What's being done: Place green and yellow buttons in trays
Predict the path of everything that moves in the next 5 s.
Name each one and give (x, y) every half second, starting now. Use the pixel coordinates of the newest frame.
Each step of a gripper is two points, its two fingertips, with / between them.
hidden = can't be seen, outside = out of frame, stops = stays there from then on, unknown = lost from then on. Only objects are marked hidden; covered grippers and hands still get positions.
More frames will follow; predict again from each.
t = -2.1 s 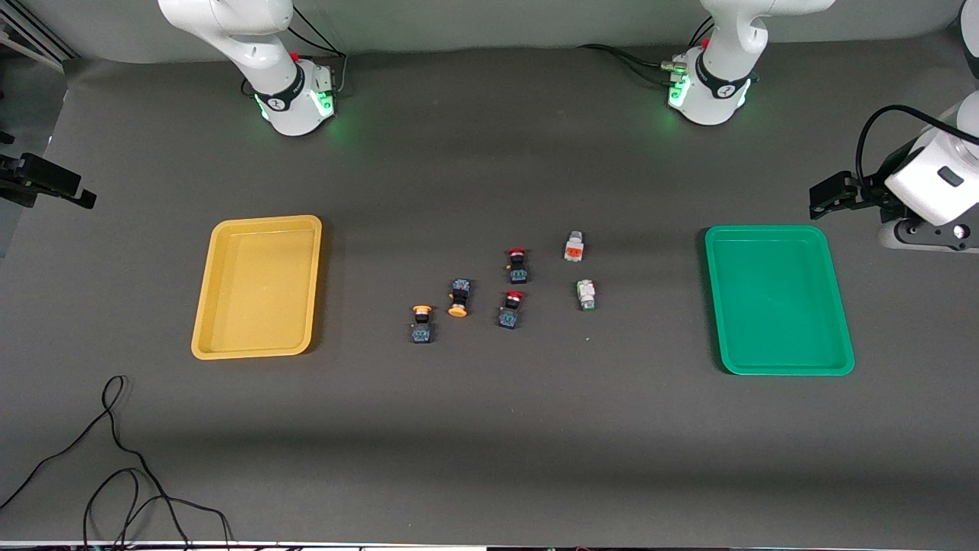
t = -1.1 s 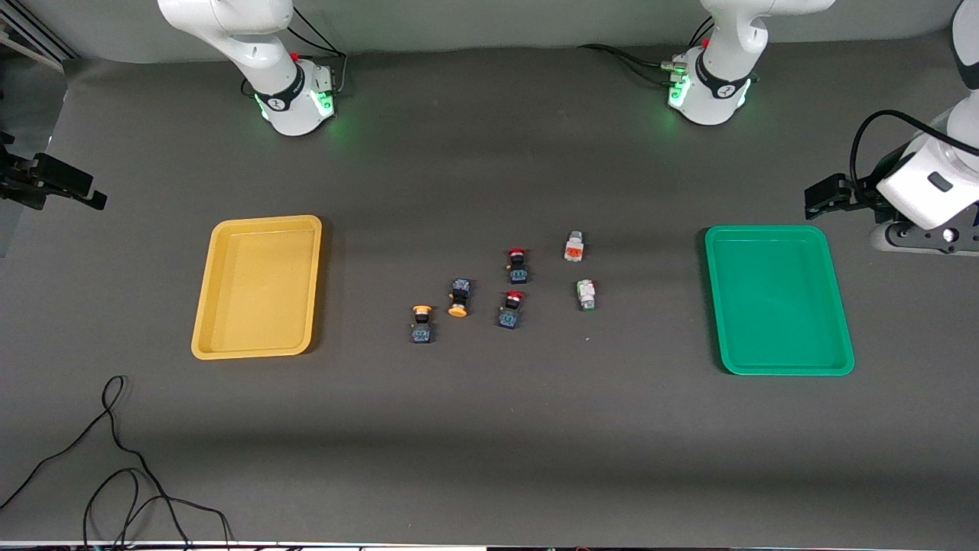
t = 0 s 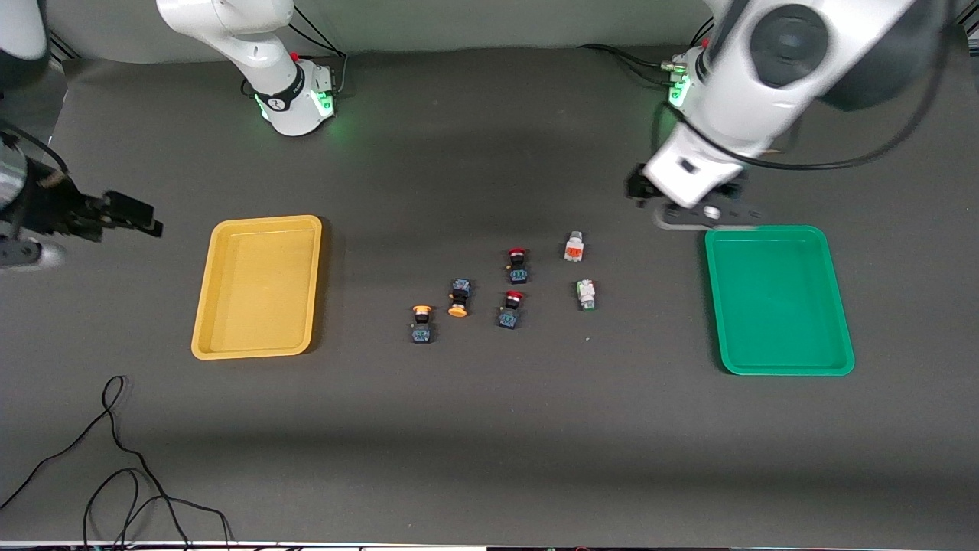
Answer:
white button with orange label: (574, 246) (574, 246) (574, 246) (574, 246) hidden hidden hidden (635, 256) (745, 267) (775, 287) (742, 297)
yellow-capped black button: (421, 323) (421, 323) (421, 323) (421, 323) (421, 323) (421, 323) (422, 323) (423, 323) (401, 329) (326, 320) (286, 317)
robot's left gripper: (642, 203)/(699, 203) (561, 178)/(614, 177) (558, 203)/(604, 202) (551, 232)/(592, 233) (556, 249)/(595, 250) (558, 251)/(591, 252) (565, 256)/(582, 255) (614, 264)/(634, 260) (757, 282)/(778, 278) (768, 298)/(788, 296) (736, 306)/(754, 305)
robot's right gripper: (105, 237)/(161, 232) (160, 275)/(212, 274) (217, 304)/(266, 305) (268, 330)/(313, 334) (340, 336)/(382, 342) (375, 340)/(415, 345) (400, 329)/(440, 329) (397, 339)/(426, 337) (380, 349)/(399, 350) (304, 337)/(324, 337) (267, 336)/(287, 335)

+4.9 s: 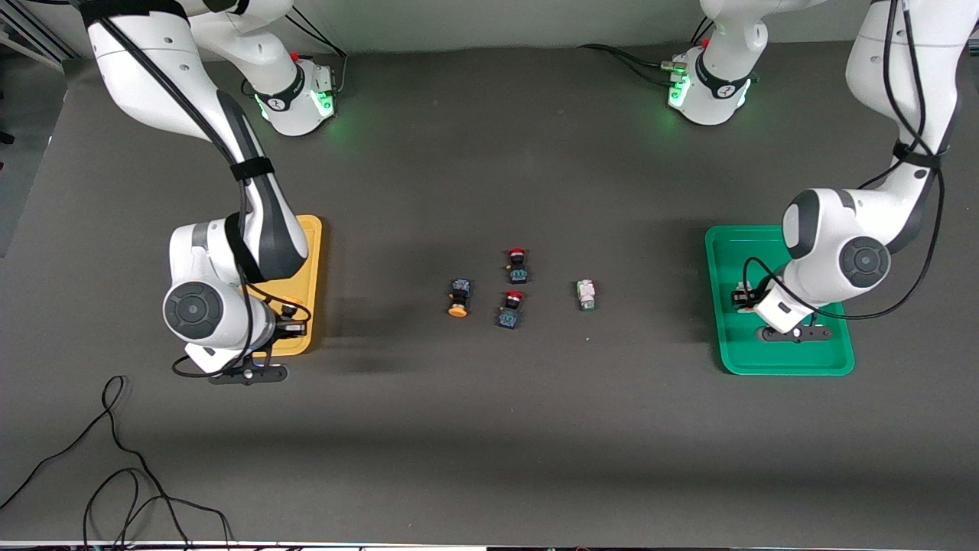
white and green button: (586, 294) (586, 294) (586, 294) (586, 294) (586, 294) hidden hidden hidden (621, 297) (764, 279) (825, 289)
yellow-capped black button: (459, 297) (459, 297) (459, 297) (459, 297) (459, 297) (459, 297) (459, 297) (459, 297) (455, 297) (407, 293) (305, 283)
robot's left gripper: (737, 306)/(755, 305) (736, 309)/(772, 308) (792, 310)/(844, 308) (750, 307)/(802, 302) (624, 292)/(674, 284) (574, 301)/(617, 294) (567, 297)/(606, 290) (579, 294)/(593, 291) (617, 302)/(632, 297) (770, 277)/(788, 275) (813, 291)/(830, 291)
robot's right gripper: (271, 334)/(291, 334) (263, 322)/(282, 321) (265, 313)/(286, 310) (247, 314)/(290, 308) (308, 310)/(351, 308) (375, 316)/(418, 321) (414, 325)/(454, 330) (433, 309)/(472, 311) (440, 311)/(457, 312) (392, 307)/(410, 309) (276, 297)/(296, 295)

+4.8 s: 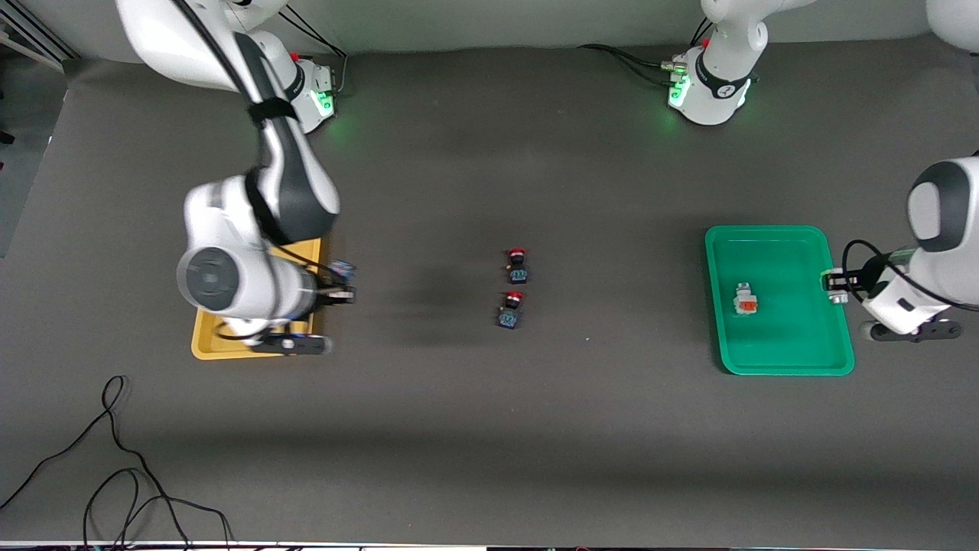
white and green button: (835, 286) (812, 293) (798, 297) stops
yellow-capped black button: (340, 282) (264, 284) (226, 287) (243, 290) (251, 294) stops
robot's left gripper: (826, 282)/(844, 281) (799, 295)/(814, 294) (799, 295)/(836, 296) (855, 287)/(908, 289) (879, 237)/(941, 241) (835, 227)/(900, 232) (827, 217)/(892, 221) (819, 212)/(884, 217) stops
robot's right gripper: (327, 298)/(347, 299) (220, 297)/(240, 294) (218, 303)/(236, 299) (232, 304)/(250, 300) (227, 304)/(266, 294) (196, 292)/(237, 280) (105, 269)/(152, 255) (50, 227)/(104, 220) (80, 224)/(135, 225) (82, 225)/(138, 226) (89, 231)/(143, 232)

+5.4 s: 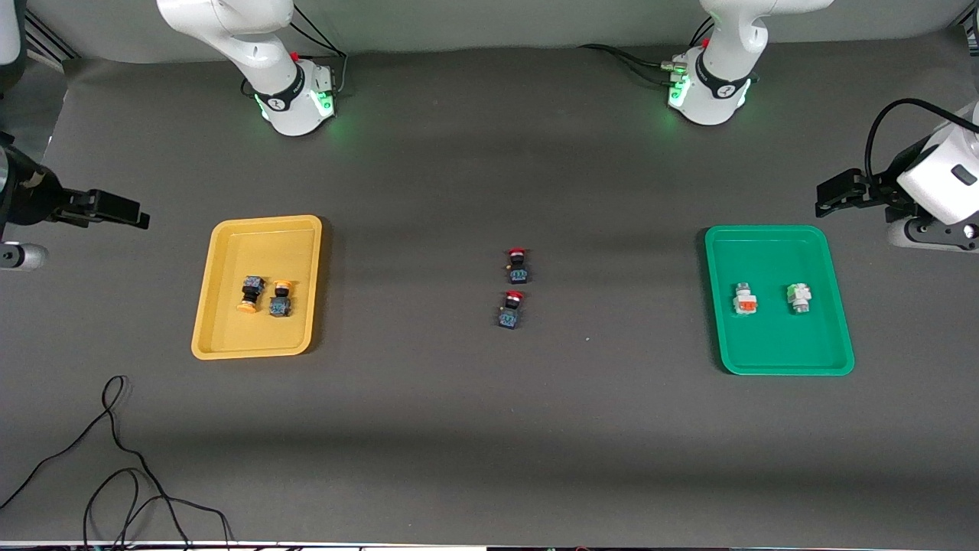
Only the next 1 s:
robot's right gripper: (91, 221)/(146, 223) (80, 217)/(135, 221) (35, 193)/(92, 199)

